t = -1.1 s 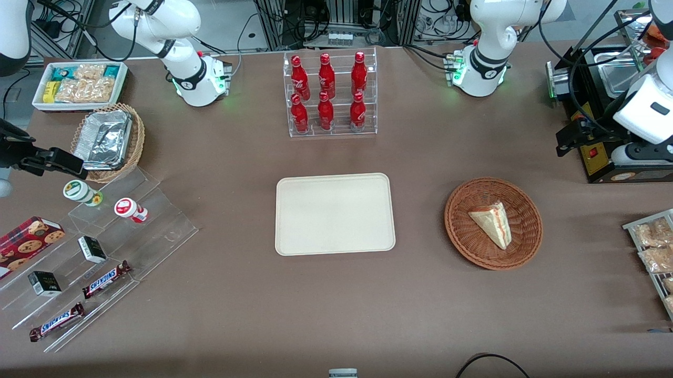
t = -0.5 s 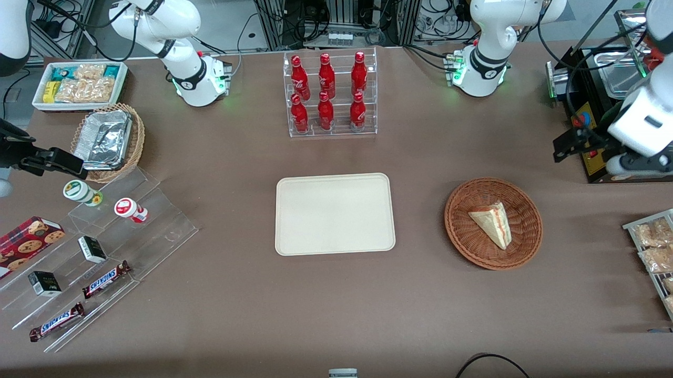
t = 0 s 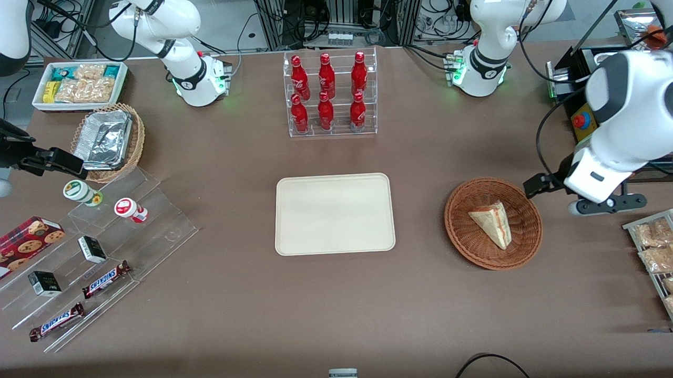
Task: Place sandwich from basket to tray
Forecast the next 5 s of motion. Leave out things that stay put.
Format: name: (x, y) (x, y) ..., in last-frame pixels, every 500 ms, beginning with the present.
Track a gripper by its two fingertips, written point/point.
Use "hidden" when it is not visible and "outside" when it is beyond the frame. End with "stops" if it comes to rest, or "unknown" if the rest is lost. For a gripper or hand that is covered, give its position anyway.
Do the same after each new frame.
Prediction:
triangular sandwich: (492, 224) (492, 224) (492, 224) (492, 224) (492, 224) (492, 224) (495, 228) (452, 224) (405, 220) (363, 216) (348, 215)
gripper: (529, 195)/(566, 190) (515, 205)/(542, 192) (500, 206)/(525, 192) (492, 214)/(516, 200) (485, 218)/(508, 206) (482, 220)/(501, 210) (490, 220)/(497, 217) (489, 207)/(493, 205) (413, 198)/(419, 197) (356, 194)/(361, 194) (335, 199)/(340, 199)

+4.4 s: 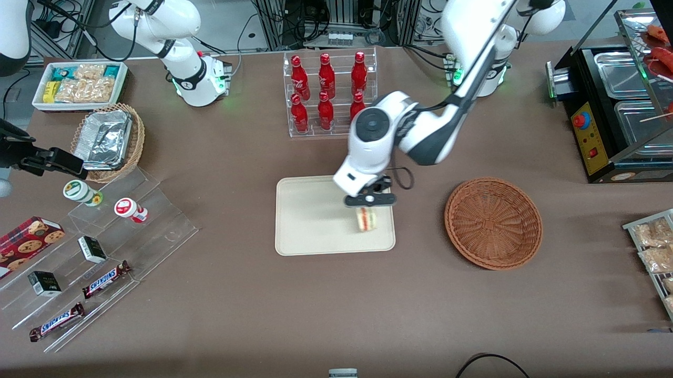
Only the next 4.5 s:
triangular sandwich: (365, 216) (350, 215) (335, 214) (332, 214) stops
gripper: (363, 195)/(368, 195) (338, 198)/(342, 199) (331, 197)/(336, 198) (326, 198)/(341, 199) (327, 202)/(358, 201) (394, 213)/(430, 209) (469, 207)/(508, 205) (512, 186)/(552, 185) (542, 167)/(583, 163) (553, 172)/(592, 167)

